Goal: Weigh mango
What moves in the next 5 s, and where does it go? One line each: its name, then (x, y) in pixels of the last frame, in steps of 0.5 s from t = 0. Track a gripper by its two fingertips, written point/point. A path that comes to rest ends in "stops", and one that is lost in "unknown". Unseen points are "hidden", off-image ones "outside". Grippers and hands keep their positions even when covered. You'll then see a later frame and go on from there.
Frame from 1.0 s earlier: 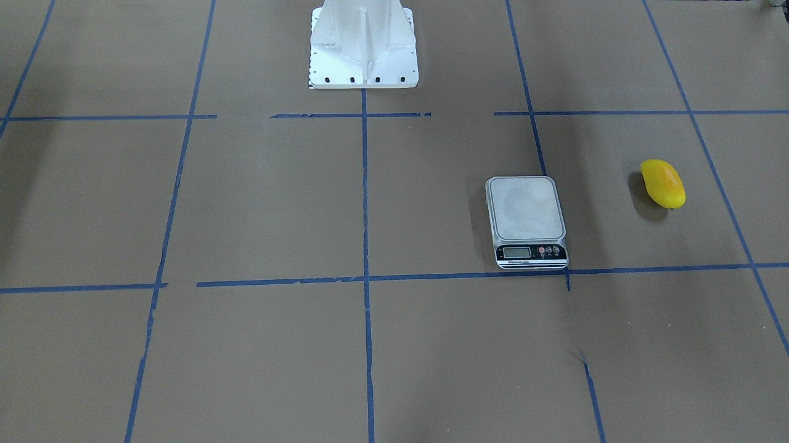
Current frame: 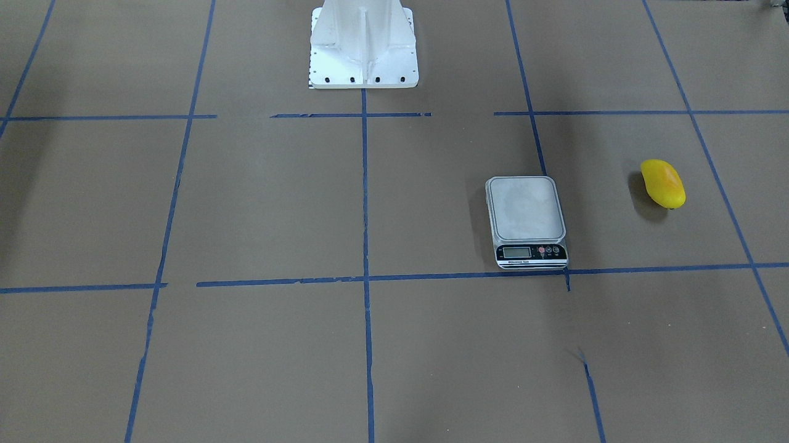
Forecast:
yellow mango: (663, 183) (663, 183) (663, 183) (663, 183) (662, 183) (656, 184) (648, 186) (608, 194) (561, 204) (540, 208) (541, 208)
robot's left gripper: outside (777, 175)/(735, 174) (712, 179)/(673, 180) (690, 183)/(651, 183) (682, 184)/(648, 184) (676, 168)/(651, 166) (667, 181)/(638, 182) (583, 208)/(554, 209) (554, 210)/(527, 211) (555, 210)/(526, 211) (581, 210)/(536, 211)

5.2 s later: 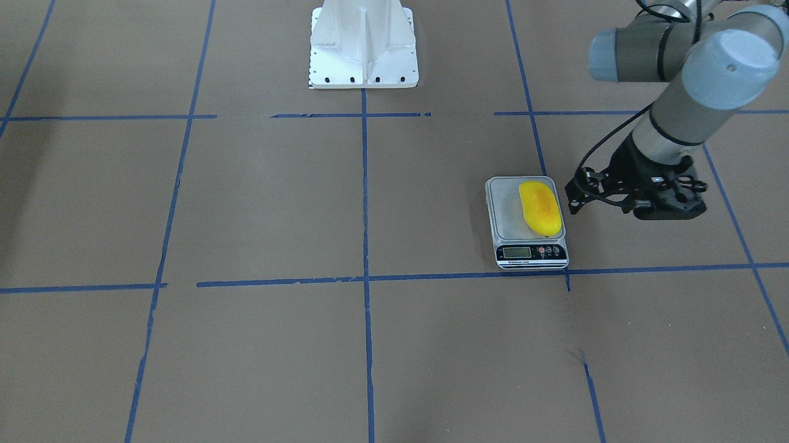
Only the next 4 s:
robot's left gripper: (621, 211)/(572, 212) outside/(730, 194) outside outside outside outside outside stops

